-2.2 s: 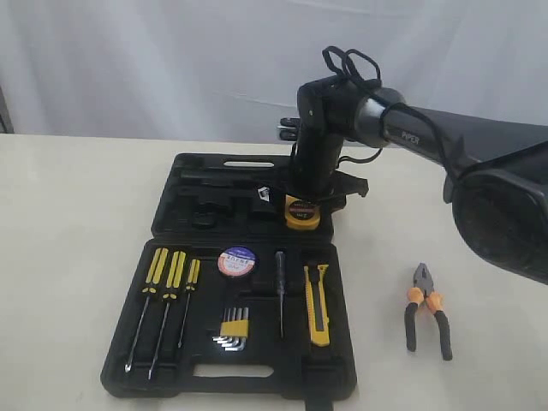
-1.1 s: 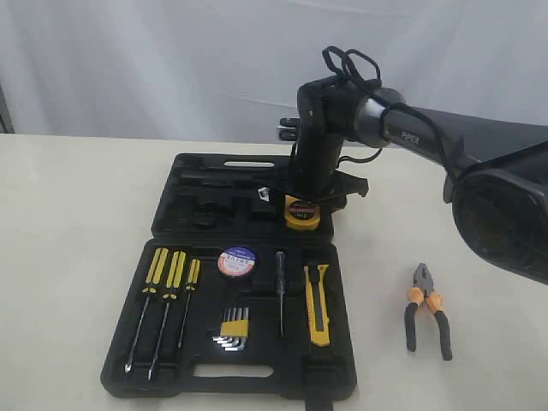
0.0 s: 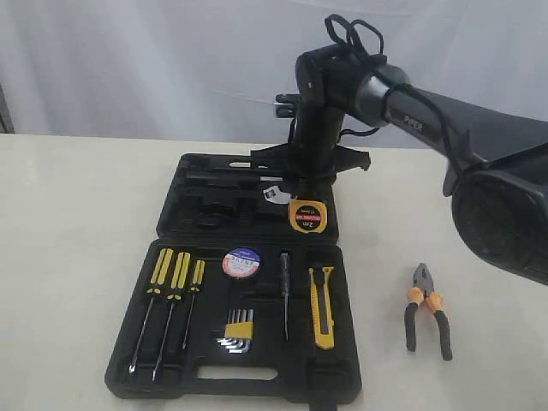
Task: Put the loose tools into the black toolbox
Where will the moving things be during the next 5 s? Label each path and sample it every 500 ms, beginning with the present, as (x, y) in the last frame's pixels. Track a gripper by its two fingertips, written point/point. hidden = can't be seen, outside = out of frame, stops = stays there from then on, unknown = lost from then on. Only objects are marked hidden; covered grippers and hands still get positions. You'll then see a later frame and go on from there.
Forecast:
robot's right gripper: (381, 120)/(411, 124) (392, 131)/(392, 131) (399, 123)/(399, 123) (405, 124)/(405, 124) (408, 137)/(408, 137) (407, 134)/(407, 134) (397, 148)/(397, 148) (408, 120)/(408, 120) (489, 94)/(489, 94) outside (542, 263)/(543, 263)

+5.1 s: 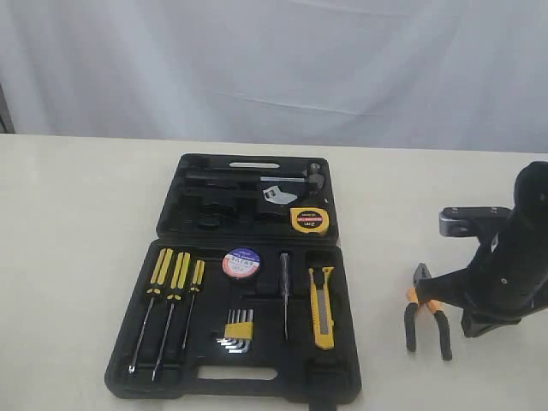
orange and black pliers: (426, 310) (423, 306) (417, 298) (417, 297) (417, 297) (417, 297) (417, 297) (417, 297) (417, 297) (417, 297) (414, 291)
robot's right gripper: (541, 266)/(541, 266) (517, 279)/(517, 279) (478, 233)/(478, 233) (488, 221)/(488, 221) (511, 192)/(511, 192) (523, 195)/(523, 195) (540, 204)/(540, 204) (531, 227)/(532, 211) (522, 244)/(518, 214) (521, 258)/(517, 221) (512, 252)/(511, 228)

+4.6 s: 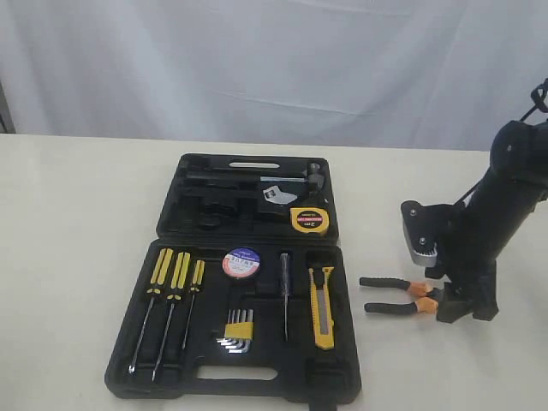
yellow tape measure: (309, 220) (309, 220) (309, 220) (309, 220) (309, 220) (305, 220) (302, 220) stops
orange and black pliers: (417, 297) (414, 289) (356, 171) (280, 173) (205, 174) (201, 190) (202, 202) (210, 209) (216, 216) (220, 223) (221, 223)
black toolbox: (240, 282) (240, 282) (240, 282) (240, 282) (240, 282) (233, 281) (228, 281) stops
robot's right gripper: (517, 258)/(514, 221) (511, 251)/(511, 227) (475, 104)/(477, 82) (384, 83)/(389, 62) (318, 89)/(325, 69) (305, 118)/(313, 101) (307, 133)/(314, 116) (319, 145)/(325, 128) (324, 150)/(331, 128) (324, 144)/(331, 122) (354, 143)/(356, 137)

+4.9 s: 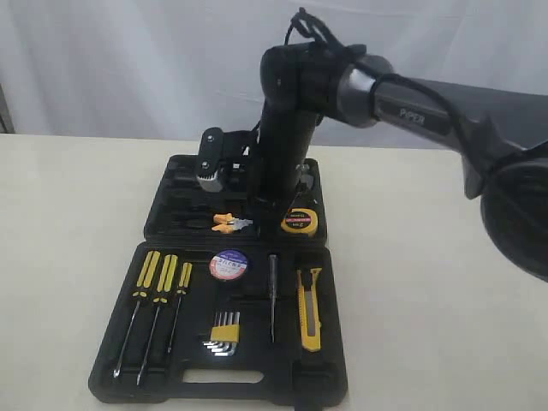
robot's right gripper: (344, 149)/(346, 142) (428, 85)/(432, 79) (463, 35)/(467, 27) (396, 39)/(401, 34) (339, 45)/(344, 41) (319, 80)/(325, 77) (312, 68)/(320, 60) (301, 223)/(307, 216) (283, 252)/(289, 245) (267, 275)/(292, 242) (283, 274)/(303, 242)

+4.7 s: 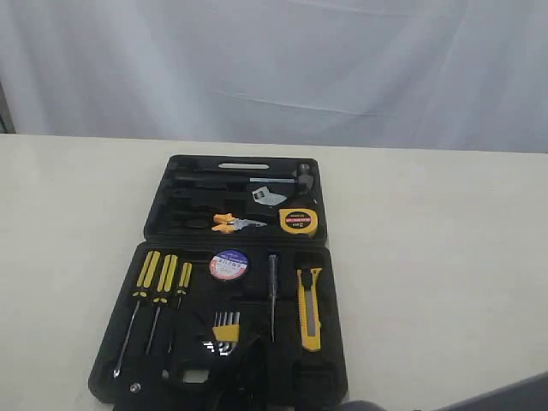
yellow tape measure: (298, 221) (298, 222) (298, 222) (307, 252) hidden hidden hidden hidden hidden hidden hidden
orange and black pliers: (221, 223) (221, 223) (221, 223) (224, 250) hidden hidden hidden hidden hidden hidden hidden
black toolbox: (226, 283) (224, 283) (223, 282) (222, 298) (264, 268) (289, 238) (252, 241) (249, 258) (261, 274) (261, 282) (261, 282)
robot's right gripper: (277, 283)/(298, 249) (286, 271)/(305, 238) (285, 265)/(295, 246) (269, 235)/(281, 216) (337, 166)/(348, 149) (380, 82)/(389, 73) (335, 78)/(342, 72) (351, 78)/(358, 74) (384, 143)/(392, 138) (385, 159)/(407, 144) (379, 127)/(404, 117)

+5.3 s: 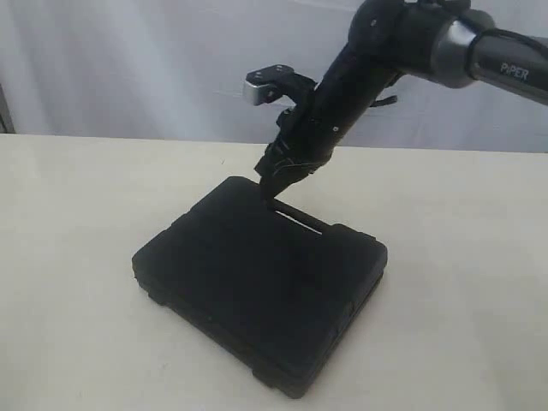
black toolbox: (261, 282) (261, 282) (265, 272) (270, 263) (274, 256) stops
robot's right gripper: (362, 113)/(377, 108) (274, 133)/(274, 133) (281, 264)/(281, 264) (344, 261)/(344, 261) (409, 224)/(409, 223) (464, 126)/(464, 126) (473, 137)/(473, 137) outside outside outside outside

